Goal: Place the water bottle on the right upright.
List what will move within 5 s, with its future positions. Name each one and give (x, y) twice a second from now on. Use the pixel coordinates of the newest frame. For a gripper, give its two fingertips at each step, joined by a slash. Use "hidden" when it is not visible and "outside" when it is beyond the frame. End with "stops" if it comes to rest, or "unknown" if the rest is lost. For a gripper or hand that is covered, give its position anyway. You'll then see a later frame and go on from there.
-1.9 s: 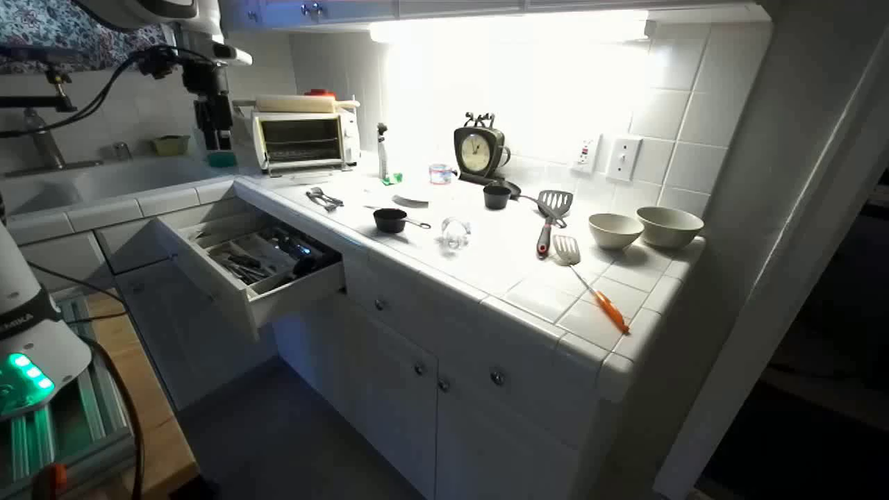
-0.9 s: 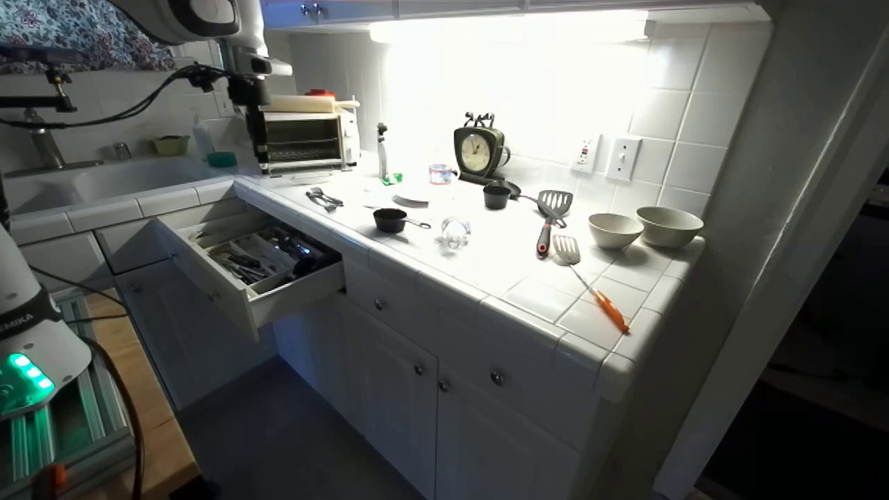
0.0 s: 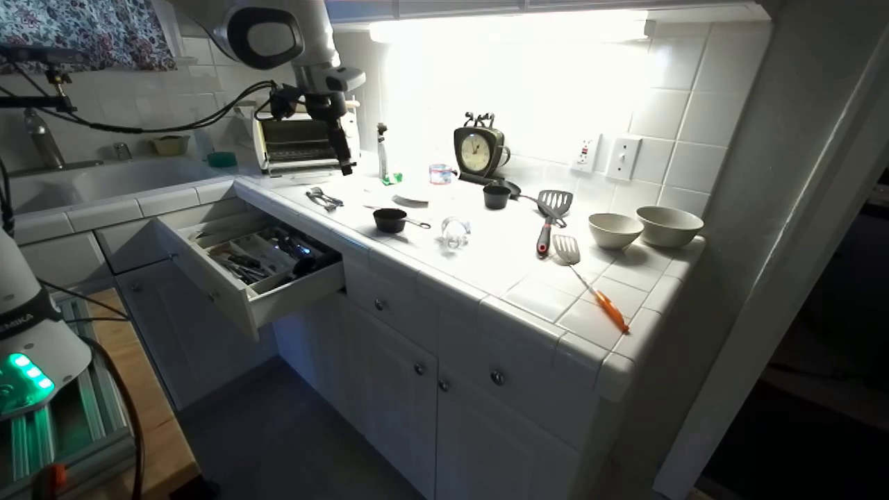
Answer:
gripper: (348, 174)/(342, 160) (348, 177)/(341, 163) (373, 200)/(369, 186) (406, 203)/(397, 190) (428, 207)/(404, 197) (435, 211)/(409, 202) (442, 214)/(410, 209) (456, 221)/(420, 222) (464, 226)/(429, 230) (468, 237)/(437, 240) (462, 246)/(442, 248)

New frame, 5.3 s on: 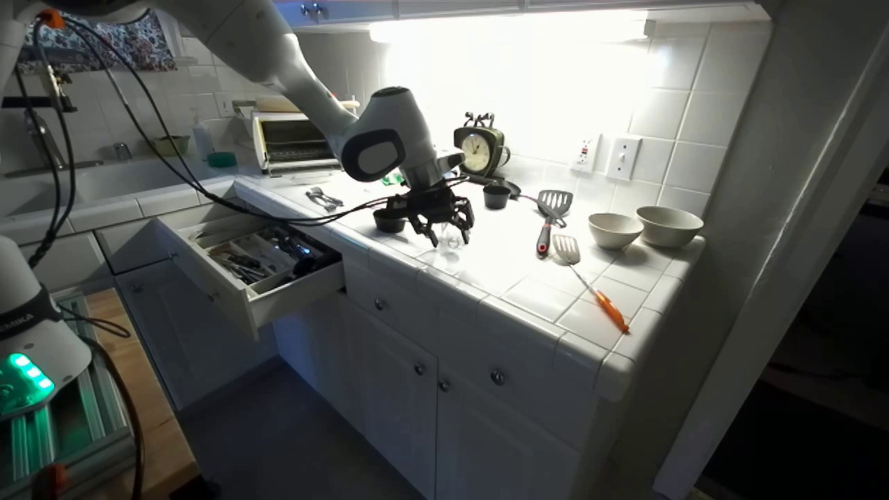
clear plastic water bottle: (454, 235) (457, 236) (451, 226) (445, 215) (442, 209) (446, 206) (455, 203) (463, 200) stops
gripper: (466, 243)/(437, 246) (458, 244)/(445, 245) (460, 237)/(449, 239) (444, 216)/(430, 219) (449, 202)/(435, 206) (457, 193)/(443, 198) (470, 174)/(459, 179) (476, 170)/(467, 174) (478, 165)/(471, 169) (473, 170)/(466, 174) (472, 172)/(465, 176)

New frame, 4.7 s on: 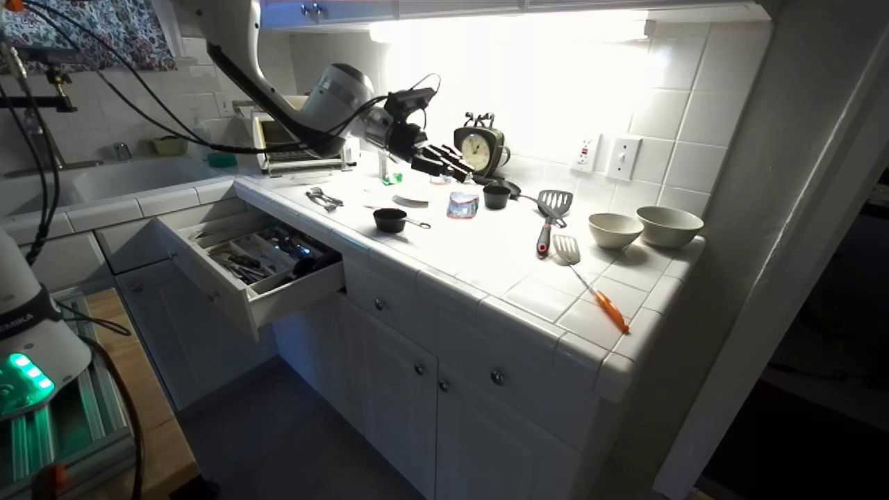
clear plastic water bottle: (463, 204) (463, 205) (457, 203) (451, 201) (442, 214) stops
gripper: (472, 173)/(465, 177) (471, 172)/(465, 176) (471, 168)/(458, 177) (469, 163)/(452, 177) (470, 162)/(452, 176) (470, 161)/(452, 176) (449, 172)/(429, 190) (429, 182)/(408, 199) (417, 191)/(394, 205) stops

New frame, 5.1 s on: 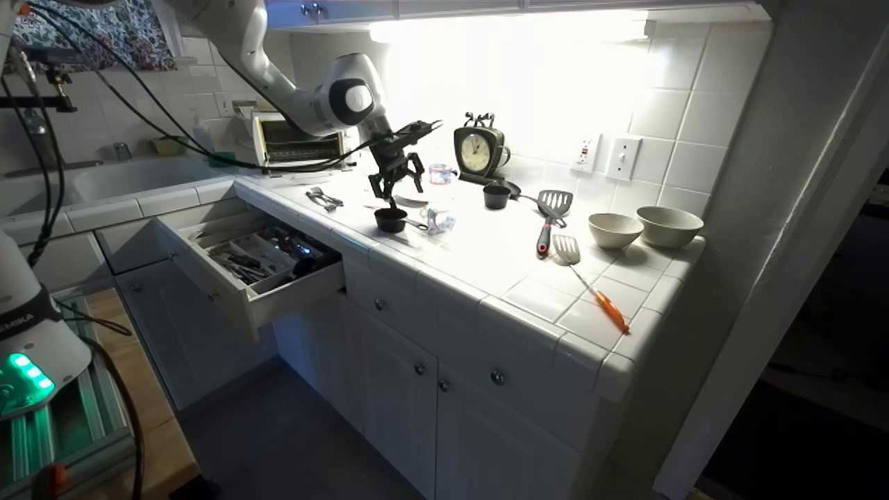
gripper: (421, 194)/(397, 209) (428, 191)/(404, 208) (433, 193)/(410, 209) (434, 195)/(412, 211) (435, 198)/(413, 213) (434, 201)/(413, 216) (431, 208)/(419, 216) (428, 209)/(427, 210) (432, 203)/(427, 207) (437, 198)/(420, 211) (439, 202)/(418, 216)

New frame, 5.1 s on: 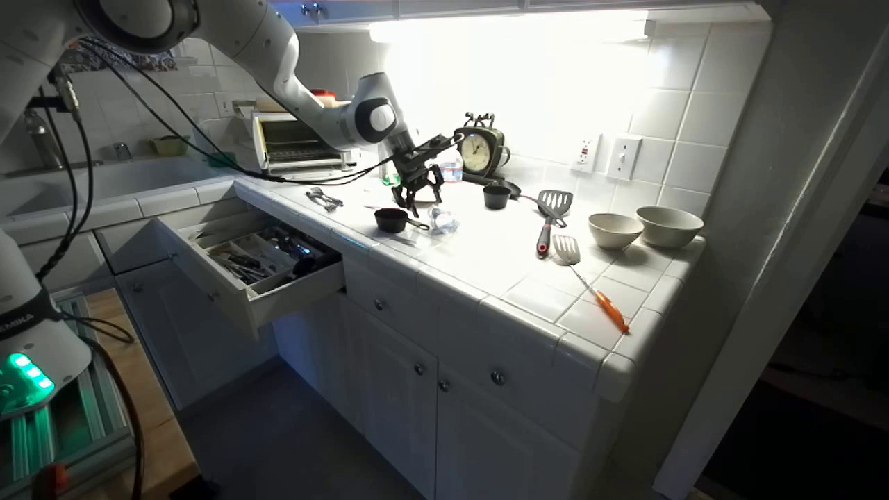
clear plastic water bottle: (443, 219) (443, 221) (441, 219) (439, 212) (436, 198) (431, 188) (426, 183) (425, 180) (427, 175) (431, 166) (426, 167)
gripper: (439, 203)/(418, 217) (437, 213)/(427, 219) (436, 210)/(428, 215) (435, 197)/(425, 202) (432, 183)/(423, 186) (431, 170)/(421, 173) (424, 165)/(414, 168) (424, 163)/(413, 166) (427, 155)/(417, 157) (434, 148)/(423, 150) (424, 146)/(413, 148)

